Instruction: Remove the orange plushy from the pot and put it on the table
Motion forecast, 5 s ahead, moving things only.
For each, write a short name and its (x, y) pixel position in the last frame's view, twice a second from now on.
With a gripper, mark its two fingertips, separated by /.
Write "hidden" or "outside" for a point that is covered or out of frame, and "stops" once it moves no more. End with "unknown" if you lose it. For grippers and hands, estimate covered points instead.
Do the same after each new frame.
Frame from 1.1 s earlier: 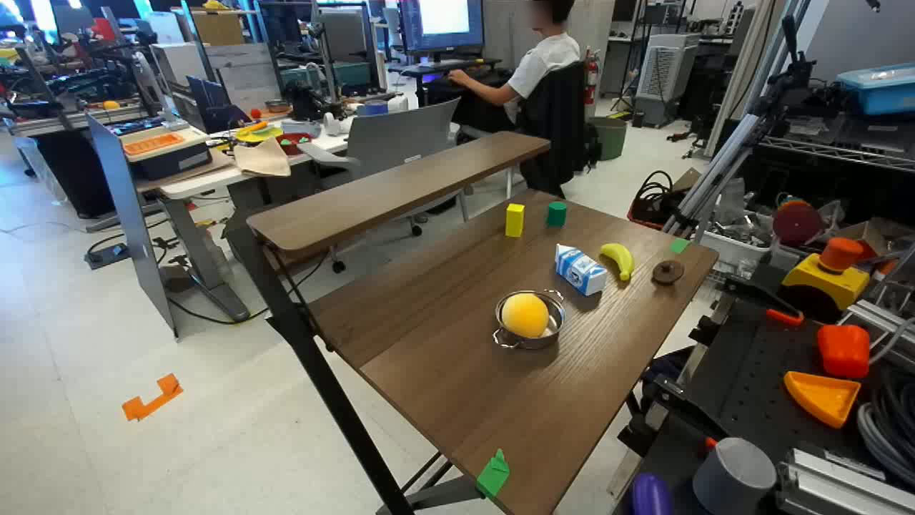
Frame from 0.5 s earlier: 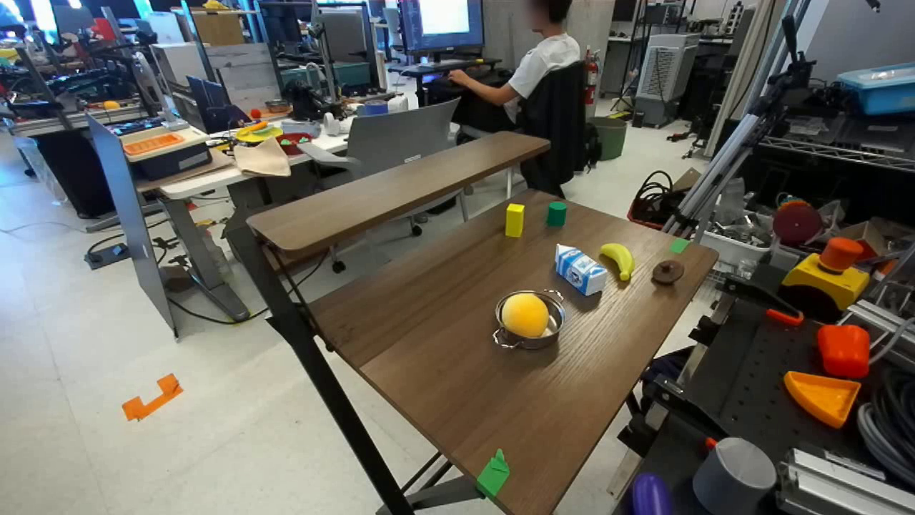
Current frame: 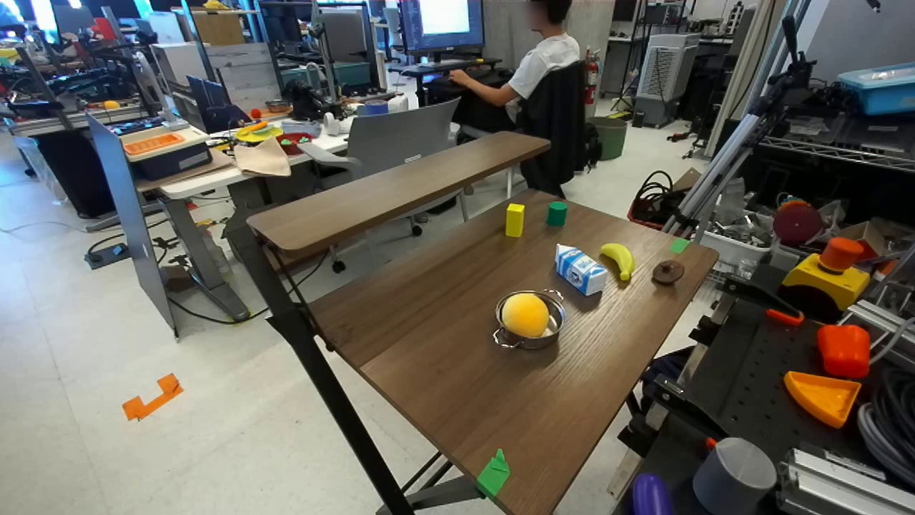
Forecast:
orange plush ball: (525, 316) (525, 316) (525, 316) (525, 316) (525, 316) (526, 316) (526, 316) (524, 303) (519, 270) (506, 230) (492, 190)
gripper: outside (767, 99)/(726, 99) (649, 184)/(588, 189) (591, 232)/(530, 238) (565, 268)/(508, 277) (559, 296)/(504, 311) (539, 306)/(508, 314) (530, 304)/(519, 307) (530, 252)/(520, 253) (515, 190)/(506, 188) (502, 192)/(494, 189)

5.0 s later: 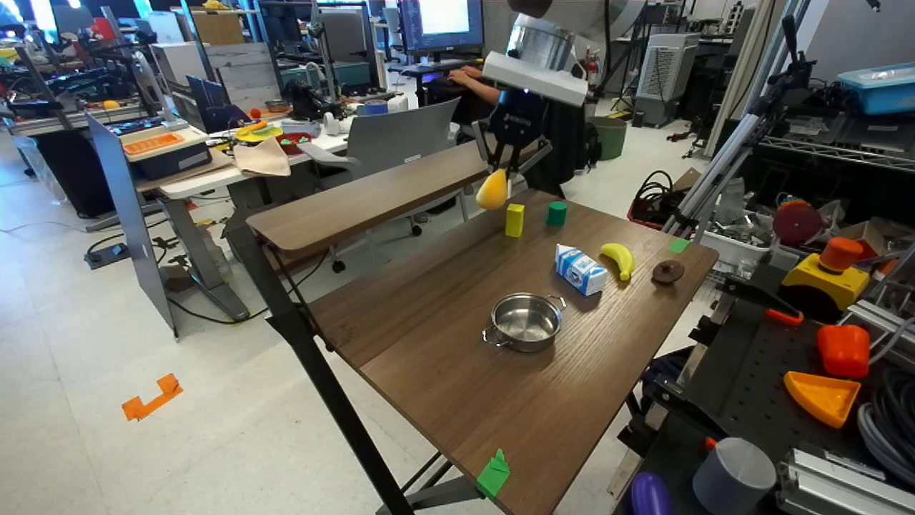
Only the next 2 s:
orange plush ball: (492, 190) (501, 217) (510, 245) (515, 243) (519, 245)
gripper: (502, 192)/(494, 189) (514, 229)/(505, 228) (523, 242)/(508, 240) (533, 236)/(493, 232) (544, 219)/(492, 217)

